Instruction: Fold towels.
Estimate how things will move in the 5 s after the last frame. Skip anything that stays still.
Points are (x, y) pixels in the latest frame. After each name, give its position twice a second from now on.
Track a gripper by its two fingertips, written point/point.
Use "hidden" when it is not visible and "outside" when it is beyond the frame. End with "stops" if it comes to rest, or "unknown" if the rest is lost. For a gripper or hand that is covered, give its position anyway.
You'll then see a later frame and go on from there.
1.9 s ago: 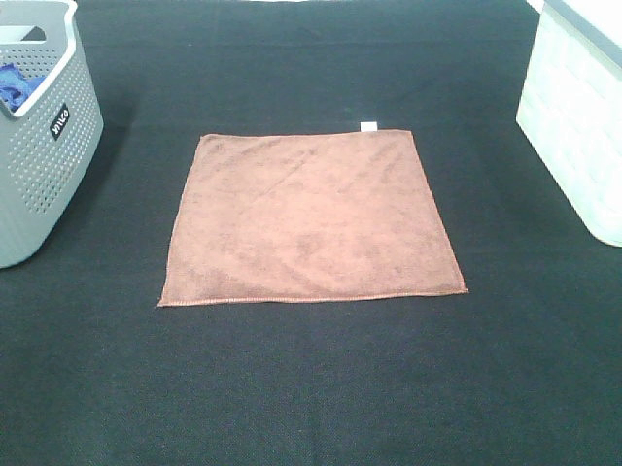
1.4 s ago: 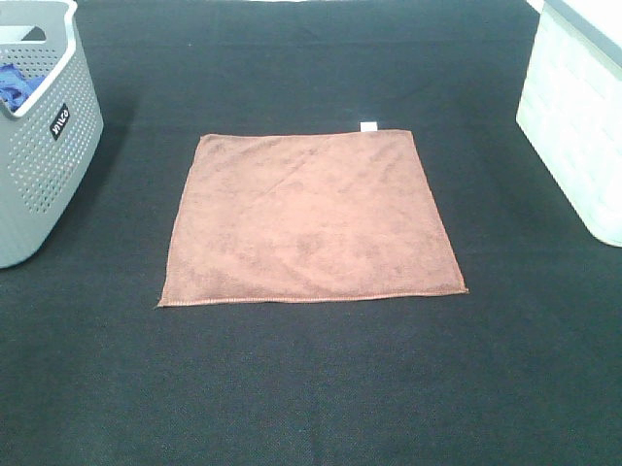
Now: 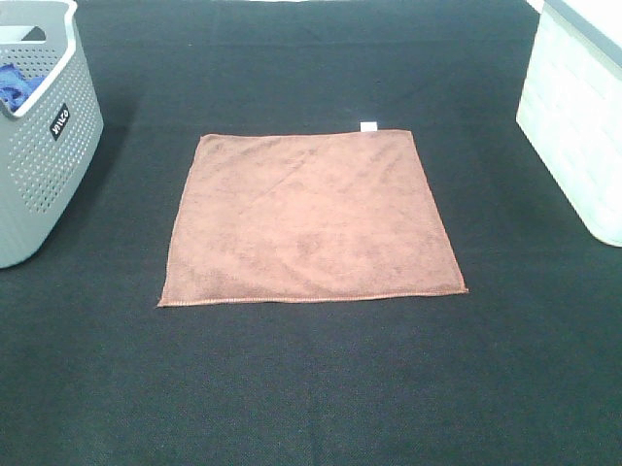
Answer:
left gripper: outside outside outside outside outside outside outside (134, 254)/(80, 282) (154, 259)/(105, 285) (199, 261)/(152, 282) (208, 269)/(183, 281)
right gripper: outside outside outside outside outside outside outside (466, 217)/(523, 246) (440, 228)/(492, 254) (423, 236)/(471, 260) (410, 246)/(435, 260)

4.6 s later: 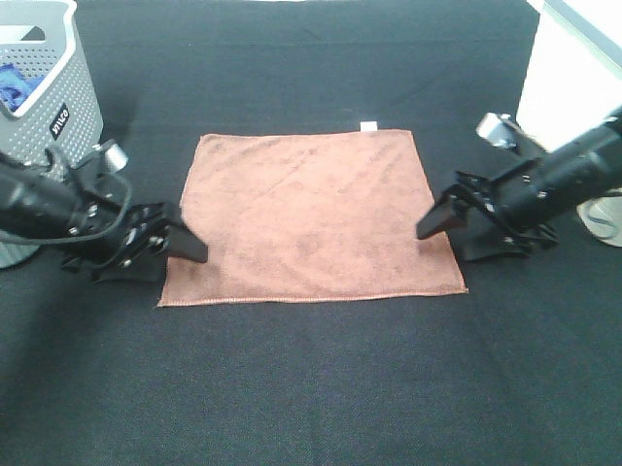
orange-brown towel: (309, 220) (307, 222) (304, 234) (301, 256) (301, 231) (300, 197) (300, 197) (301, 201) (301, 201) (303, 200) (268, 193)
left gripper: (206, 259)/(161, 280) (209, 271)/(188, 281) (196, 289)/(190, 294) (172, 307)/(166, 313) (182, 243)/(177, 249) (199, 171)/(193, 176) (210, 170)/(199, 177) (215, 183)/(169, 200) (216, 200)/(169, 211) (210, 191)/(188, 199) (171, 151)/(164, 158)
right gripper: (418, 237)/(465, 259) (408, 248)/(428, 260) (408, 270)/(413, 276) (419, 292)/(424, 298) (413, 226)/(418, 232) (391, 153)/(396, 159) (386, 165)/(398, 171) (384, 162)/(447, 175) (390, 171)/(456, 183) stops

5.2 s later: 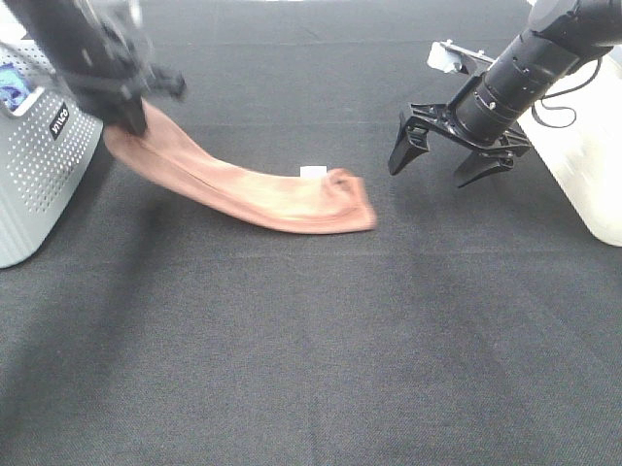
orange-brown towel: (240, 188) (271, 190) (294, 205) stops
left gripper: (145, 128)/(138, 134) (241, 115)/(234, 121) (315, 179)/(308, 182) (350, 129)/(304, 147) (292, 59)/(240, 71) (246, 35)/(197, 52) outside outside outside outside outside
right gripper: (392, 174)/(458, 185) (392, 174)/(458, 185) (392, 174)/(458, 185) (383, 169)/(447, 187) (333, 142)/(393, 171) (253, 158)/(302, 190) (311, 137)/(370, 163) (370, 117)/(437, 137) (434, 81)/(512, 93) (543, 102)/(611, 109) outside

